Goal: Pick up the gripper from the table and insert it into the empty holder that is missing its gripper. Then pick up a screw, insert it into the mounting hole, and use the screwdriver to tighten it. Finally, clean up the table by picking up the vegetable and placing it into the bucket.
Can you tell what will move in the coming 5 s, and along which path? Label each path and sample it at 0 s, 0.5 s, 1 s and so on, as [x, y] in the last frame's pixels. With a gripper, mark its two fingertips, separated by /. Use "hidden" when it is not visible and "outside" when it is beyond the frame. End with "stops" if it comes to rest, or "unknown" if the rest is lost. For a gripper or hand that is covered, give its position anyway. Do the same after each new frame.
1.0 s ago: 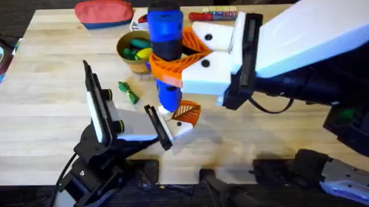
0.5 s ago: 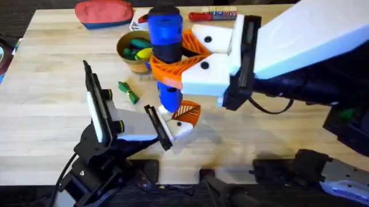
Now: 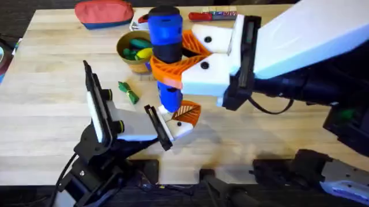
blue and black electric screwdriver: [167, 60] [209, 21] [257, 26] hidden hidden hidden [254, 45] stops
green toy vegetable bundle: [129, 93] [129, 93] [129, 93] [129, 93] [129, 93] [129, 93] [129, 93] [129, 93] [129, 93] [127, 95] [120, 73]
robot's left gripper: [202, 107]/[202, 107] [202, 107]/[202, 107] [202, 107]/[202, 107] [202, 107]/[202, 107] [193, 94]/[211, 122] [165, 80]/[192, 95] [142, 65]/[176, 73] [124, 95]/[150, 84] [121, 96]/[139, 83] [129, 97]/[132, 95] [124, 83]/[124, 83]
robot's right gripper: [158, 51]/[158, 51] [199, 1]/[199, 1] [259, 15]/[259, 15] [250, 50]/[250, 50] [241, 68]/[251, 44] [240, 55]/[268, 36] [235, 49]/[264, 32] stops

